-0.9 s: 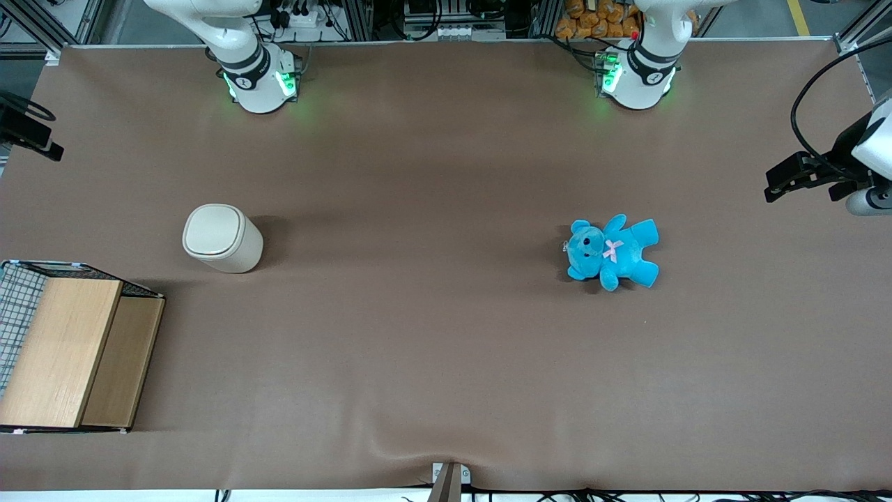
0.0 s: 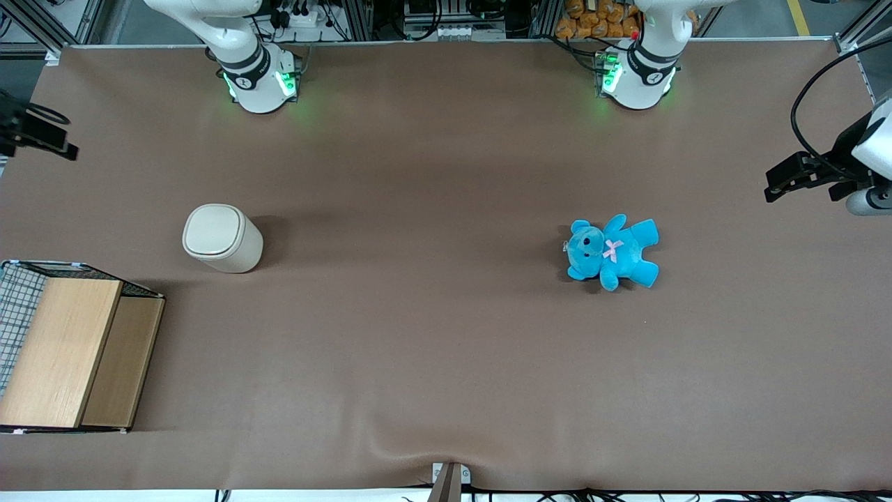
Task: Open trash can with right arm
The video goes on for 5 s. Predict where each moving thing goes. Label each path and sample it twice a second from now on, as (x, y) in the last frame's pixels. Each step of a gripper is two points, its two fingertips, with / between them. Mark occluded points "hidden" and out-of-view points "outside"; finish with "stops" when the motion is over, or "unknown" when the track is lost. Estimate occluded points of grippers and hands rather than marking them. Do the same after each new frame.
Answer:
left gripper: (78, 148)/(75, 158) (126, 167)/(126, 175) (158, 182)/(158, 189) (173, 195)/(173, 202) (187, 209)/(187, 216) (194, 216)/(194, 223) (196, 219)/(196, 226) (188, 216)/(188, 224) (142, 188)/(141, 196) (96, 160)/(94, 169) (74, 142)/(71, 152)

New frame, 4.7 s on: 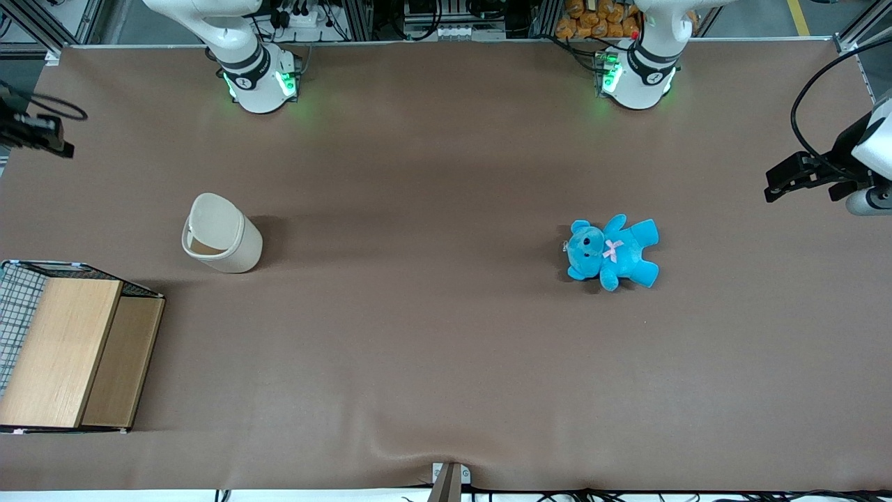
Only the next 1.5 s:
left gripper: (74, 146)/(71, 156) (74, 138)/(71, 148) (75, 130)/(71, 139) (75, 123)/(71, 132)

